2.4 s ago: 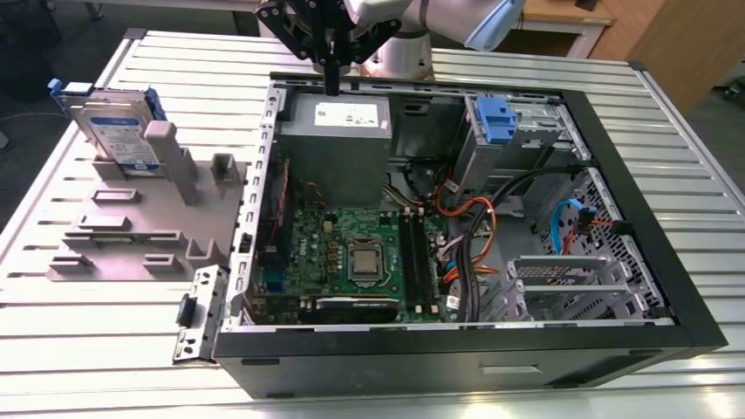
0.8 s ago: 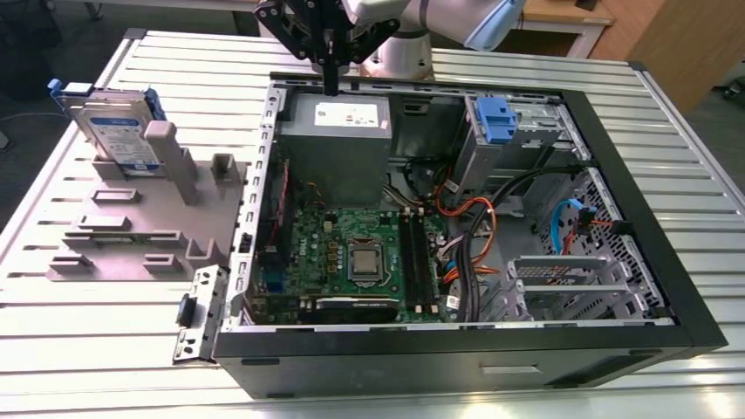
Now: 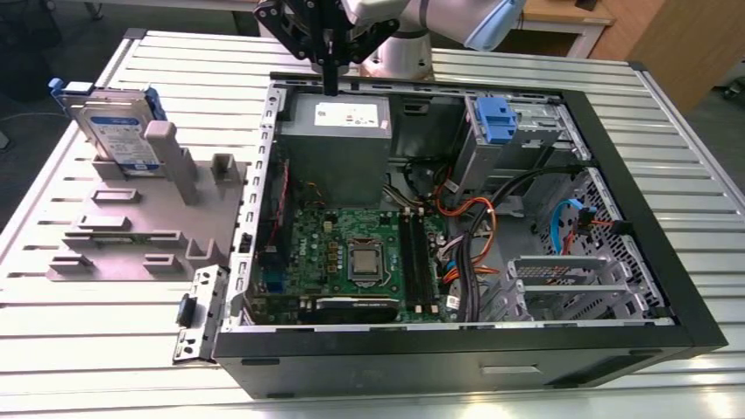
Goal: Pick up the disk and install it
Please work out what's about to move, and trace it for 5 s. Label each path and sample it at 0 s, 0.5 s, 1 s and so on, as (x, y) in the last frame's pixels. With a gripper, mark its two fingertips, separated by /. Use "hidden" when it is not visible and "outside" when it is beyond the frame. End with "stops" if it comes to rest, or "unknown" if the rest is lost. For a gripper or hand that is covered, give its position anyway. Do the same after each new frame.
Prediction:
gripper: (333, 91)/(332, 91) (332, 91)/(332, 91) (317, 91)/(316, 91) (316, 91)/(315, 91) (314, 91)/(314, 91) (312, 91)/(312, 91) (309, 91)/(308, 91) stops

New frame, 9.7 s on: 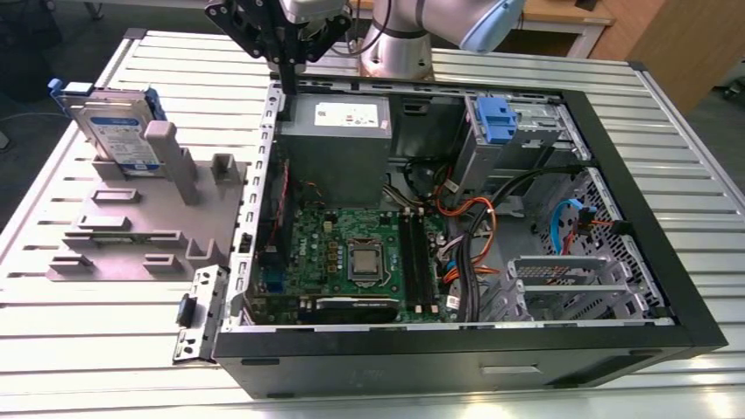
gripper: (293, 90)/(292, 90) (267, 90)/(267, 90) (261, 90)/(261, 90) (261, 90)/(260, 90) (257, 90)/(256, 90) (248, 89)/(247, 89) (241, 89)/(240, 89) (235, 88)/(234, 88) stops

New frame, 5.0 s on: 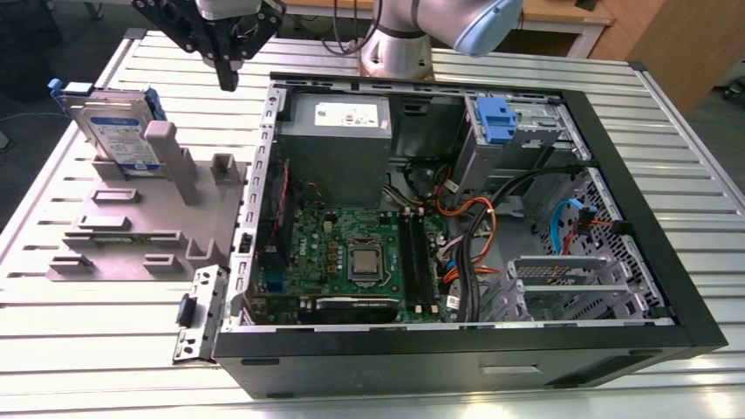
gripper: (233, 86)/(232, 86) (225, 85)/(224, 85) (217, 85)/(216, 85) (210, 85)/(210, 84) (206, 84)/(205, 84) (206, 84)/(205, 84) (206, 83)/(206, 83) (207, 82)/(206, 82) (206, 82)/(206, 81) (206, 82)/(205, 81) (200, 81)/(199, 81)

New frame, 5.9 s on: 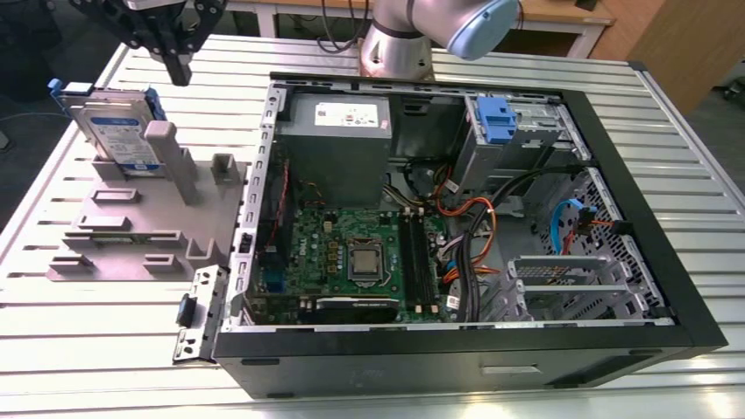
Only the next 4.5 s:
gripper: (185, 81)/(185, 81) (180, 80)/(179, 80) (178, 79)/(178, 79) (179, 77)/(179, 77) (175, 75)/(174, 75) (159, 74)/(159, 74) (146, 74)/(146, 74) (136, 73)/(135, 73) stops

